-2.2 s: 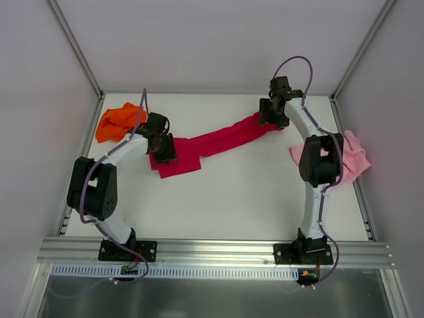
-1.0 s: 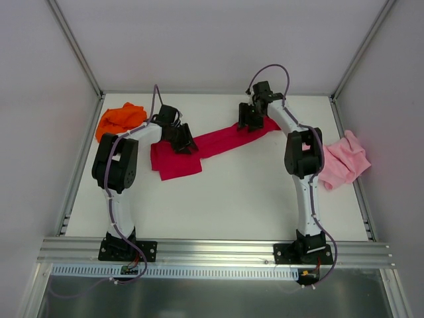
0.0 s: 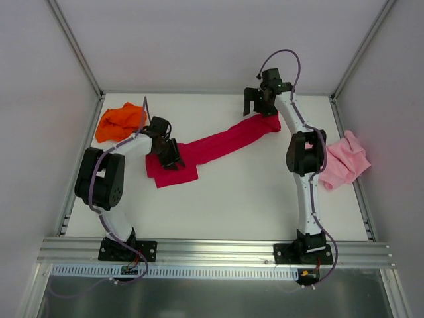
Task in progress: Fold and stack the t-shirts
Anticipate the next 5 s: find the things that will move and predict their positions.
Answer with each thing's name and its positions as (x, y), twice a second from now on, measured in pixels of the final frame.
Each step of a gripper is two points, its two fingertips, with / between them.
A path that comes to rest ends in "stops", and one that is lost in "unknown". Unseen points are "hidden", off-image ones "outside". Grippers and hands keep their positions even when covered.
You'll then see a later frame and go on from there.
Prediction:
crimson t-shirt: (207, 148) (207, 148) (207, 150) (207, 151) (210, 156) (211, 159) (211, 160) (211, 162) (212, 166) (213, 170) (213, 171)
robot's left gripper: (178, 168)/(184, 165) (171, 169)/(178, 166) (186, 136)/(193, 132) (187, 151)/(193, 146) (194, 158)/(200, 154) (196, 157)/(206, 154) (201, 142)/(213, 142) (212, 163)/(223, 163) (201, 156)/(215, 153) (194, 146)/(207, 141) (190, 151)/(205, 150)
robot's right gripper: (244, 115)/(263, 116) (246, 118)/(265, 119) (246, 121)/(264, 122) (248, 111)/(267, 110) (240, 113)/(260, 111) (231, 117)/(249, 112) (231, 120)/(249, 116) (233, 125)/(251, 122) (241, 147)/(261, 143) (240, 164)/(261, 159) (238, 163)/(258, 158)

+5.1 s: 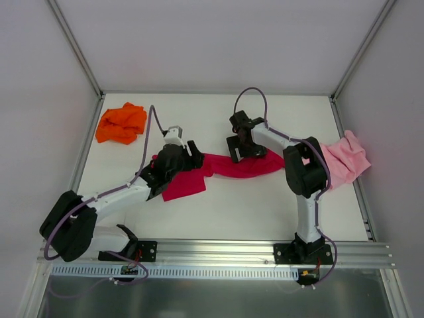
crimson t-shirt: (213, 171) (215, 169) (221, 159) (223, 155) (224, 153) (218, 154) (206, 161) (200, 168) stops
robot's left gripper: (189, 157)/(203, 155) (193, 170)/(205, 169) (198, 156)/(209, 154) (186, 151)/(197, 147) (185, 143)/(195, 138) (180, 136)/(189, 131) (179, 131)/(189, 126) (181, 129)/(192, 124) (182, 129)/(194, 123) (187, 125)/(198, 120) (188, 130)/(202, 126)
robot's right gripper: (238, 163)/(258, 158) (238, 163)/(259, 157) (239, 163)/(259, 157) (257, 156)/(277, 154) (264, 156)/(285, 153) (256, 165)/(276, 161) (232, 178)/(253, 172) (207, 195)/(223, 184) (204, 200)/(220, 188) (194, 203)/(208, 192) (199, 199)/(214, 183)

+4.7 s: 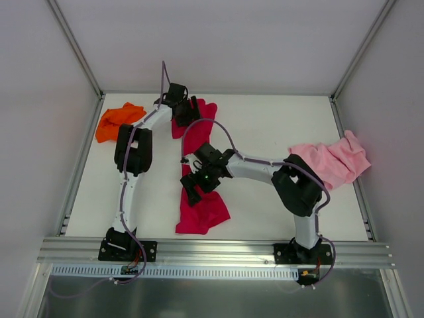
robot's left gripper: (191, 125)/(203, 121) (182, 130)/(196, 126) (166, 134)/(182, 129) (153, 141)/(170, 134) (150, 145)/(167, 139) (147, 148)/(164, 140) (144, 148)/(161, 139) stops
robot's right gripper: (190, 205)/(204, 193) (209, 182)/(228, 168) (209, 189)/(222, 178) (193, 212)/(203, 200) (177, 221)/(185, 208) (175, 221)/(183, 207) (172, 227)/(179, 213) (168, 235)/(174, 221) (166, 237)/(172, 223) (167, 234)/(170, 226) (170, 226)/(170, 226)

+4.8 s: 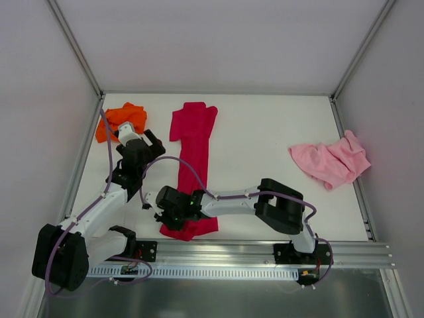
crimson t-shirt: (192, 170) (193, 170) (194, 166) (195, 165) (199, 165) (203, 165) stops
robot's left gripper: (142, 150)/(159, 141) (143, 149)/(161, 140) (146, 148)/(164, 140) (148, 149)/(165, 141) (151, 149)/(168, 142) (151, 149)/(168, 142) (166, 151)/(182, 146) (183, 152)/(198, 149) (194, 147)/(209, 144) (200, 145)/(213, 142) (207, 137)/(220, 134)
robot's right gripper: (169, 229)/(169, 228) (175, 221)/(175, 220) (179, 205)/(180, 205) (197, 197)/(197, 197) (220, 195)/(220, 194) (235, 195)/(250, 188) (228, 193)/(243, 187) (229, 184)/(243, 179) (227, 187)/(241, 182) (226, 195)/(240, 188) (212, 219)/(224, 209)

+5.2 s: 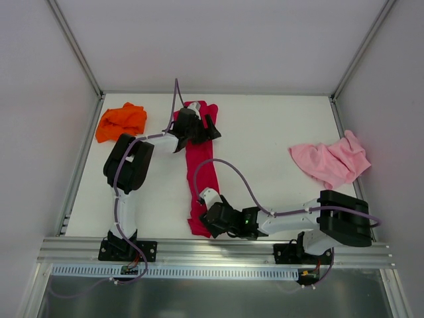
robot's left gripper: (207, 138)/(220, 135) (205, 137)/(219, 134) (188, 128)/(205, 126) (180, 171)/(196, 170) (185, 169)/(201, 167) (194, 117)/(210, 112) (197, 108)/(212, 103) (191, 111)/(206, 106) (196, 115)/(200, 113) (198, 119)/(200, 118) (203, 113)/(204, 113)
robot's right gripper: (207, 226)/(219, 214) (206, 222)/(220, 206) (232, 170)/(256, 161) (243, 166)/(266, 160) (238, 168)/(260, 162) (237, 170)/(259, 163) (234, 172)/(256, 164) (233, 173)/(255, 165) (232, 173)/(254, 165) (228, 178)/(249, 168) (226, 179)/(247, 168)

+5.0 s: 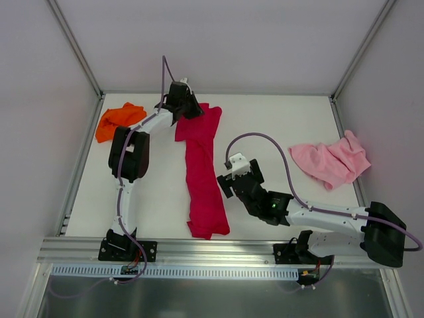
robot's left gripper: (203, 113)/(204, 113) (196, 117)/(204, 115) (193, 118)/(202, 116) (193, 121)/(199, 120) (195, 122)/(198, 121) (197, 123)/(198, 123) (201, 119)/(201, 119) (206, 118)/(207, 118) (209, 114)/(209, 114) (220, 114)/(226, 114) (215, 124)/(229, 123)

